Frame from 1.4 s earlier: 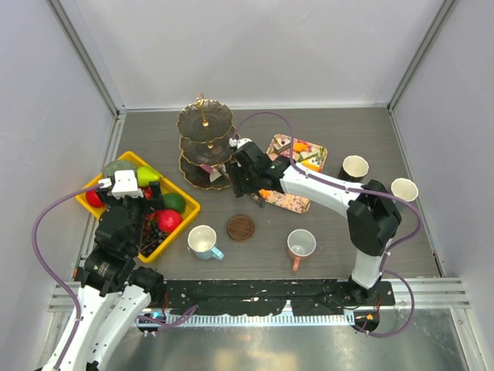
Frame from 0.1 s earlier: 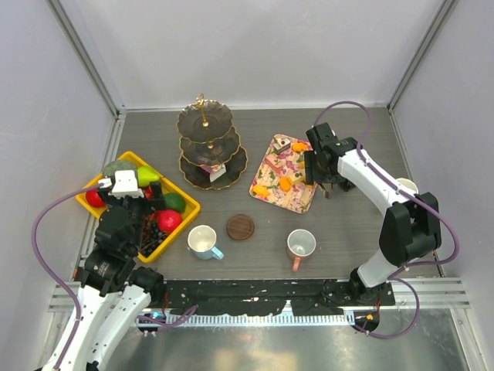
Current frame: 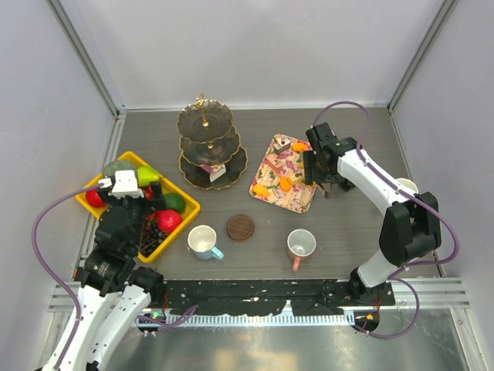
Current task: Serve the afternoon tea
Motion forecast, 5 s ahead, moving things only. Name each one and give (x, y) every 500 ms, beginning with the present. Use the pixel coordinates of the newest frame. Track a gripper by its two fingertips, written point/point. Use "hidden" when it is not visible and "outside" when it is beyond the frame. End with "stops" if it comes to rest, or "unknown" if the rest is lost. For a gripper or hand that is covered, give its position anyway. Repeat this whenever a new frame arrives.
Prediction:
metal tongs: (316, 176) (318, 176) (319, 177) (320, 177) (294, 180) (261, 185) (252, 182) stops
yellow cake slice: (308, 165) hidden hidden hidden hidden (235, 165) (231, 165) (225, 166) (229, 167) stops
robot's right gripper: (312, 184)/(330, 183) (309, 187)/(327, 185) (312, 186)/(326, 185) (317, 183)/(331, 181) (281, 185)/(294, 180) (255, 194)/(267, 187) (255, 188)/(265, 180) (257, 183)/(264, 171) (263, 186)/(269, 175) (264, 184)/(269, 172) (261, 188)/(268, 174)

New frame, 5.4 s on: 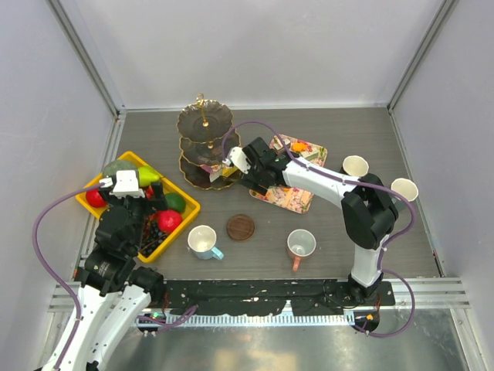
metal tongs: (247, 182) (257, 175) (291, 179) (294, 179) (294, 179) (282, 170) (269, 161) (257, 155) (247, 154) (241, 154) (245, 158)
red layered cake slice: hidden hidden (273, 164) (273, 163) (273, 162) (258, 152) (243, 141) (230, 136) (222, 139) (216, 141) (214, 141)
robot's right gripper: (259, 187)/(267, 171) (267, 181)/(278, 163) (292, 189)/(304, 180) (296, 190)/(307, 183) (298, 188)/(303, 184) (295, 176)/(301, 172) (266, 153)/(271, 148) (259, 155)/(264, 150) (249, 157)/(253, 152) (246, 157)/(252, 150) (245, 160)/(253, 149)

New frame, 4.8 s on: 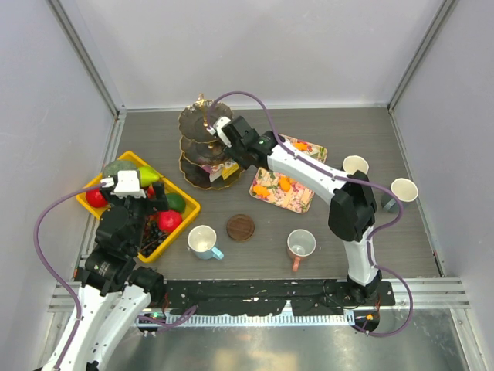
metal tongs: (239, 155) (257, 163) (275, 171) (288, 179) (302, 188) (310, 188) (311, 186) (308, 183) (277, 172) (251, 165) (243, 166)
tan cheesecake slice: (298, 177) hidden hidden hidden hidden (298, 177) (298, 174) (296, 168) (257, 146) (228, 142) (220, 146)
robot's right gripper: (245, 159)/(253, 150) (252, 160)/(261, 149) (276, 172)/(288, 160) (302, 187)/(318, 179) (306, 199)/(324, 191) (306, 199)/(324, 194) (307, 198)/(323, 193) (308, 194)/(321, 190) (274, 177)/(288, 169) (253, 170)/(264, 160) (245, 172)/(256, 162)

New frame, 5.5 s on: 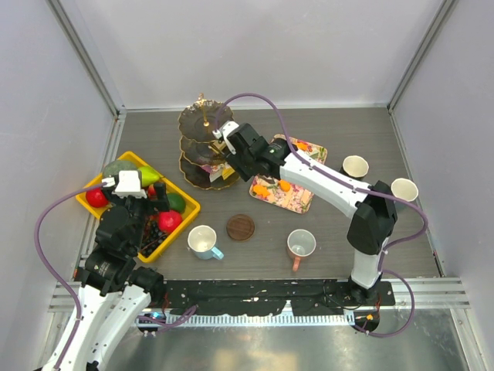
metal tongs: (240, 165) (239, 165) (249, 166) (285, 175) (311, 157) (313, 159) (316, 161) (318, 164) (290, 169) (244, 171) (221, 173)
green cake slice: (310, 155) (310, 155) (310, 155) hidden hidden hidden hidden hidden (269, 147) (222, 148) (200, 152)
robot's right gripper: (244, 171)/(255, 160) (243, 171)/(257, 158) (248, 170)/(263, 156) (284, 181)/(300, 169) (310, 166)/(329, 161) (315, 170)/(333, 165) (313, 173)/(331, 168) (315, 176)/(329, 172) (293, 177)/(305, 171) (244, 179)/(255, 170) (223, 184)/(234, 175)

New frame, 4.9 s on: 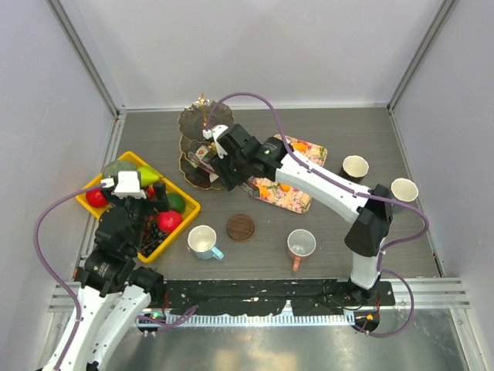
metal tongs: (222, 174) (215, 168) (214, 165) (214, 164) (216, 167) (226, 172) (258, 172) (284, 166) (293, 159) (294, 155) (294, 152)
robot's right gripper: (224, 184)/(235, 175) (214, 175)/(226, 167) (212, 172)/(226, 164) (210, 174)/(226, 165) (213, 177)/(229, 168) (218, 178)/(235, 168) (253, 190)/(268, 179) (294, 174)/(310, 166) (294, 169)/(310, 162) (291, 165)/(307, 157) (294, 166)/(306, 160)

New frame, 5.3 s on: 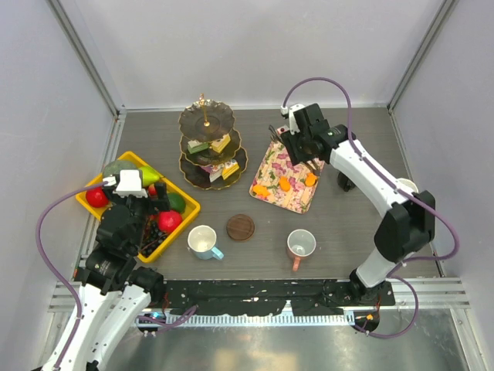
metal tongs: (294, 150) (270, 159) (245, 168) (234, 171) (226, 173) (224, 174) (228, 176) (231, 179) (231, 174) (227, 170) (224, 170)
chocolate cake slice: (282, 134) (255, 139) (228, 144) (217, 148) (209, 152) (206, 153) (205, 152) stops
robot's right gripper: (292, 159)/(305, 154) (257, 170)/(270, 162) (238, 179)/(252, 171) (227, 181)/(241, 174) (221, 182)/(236, 174) (219, 184)/(236, 175) (222, 181)/(238, 172) (230, 188)/(244, 180) (230, 181)/(244, 174) (225, 177)/(237, 169) (224, 176)/(235, 169)

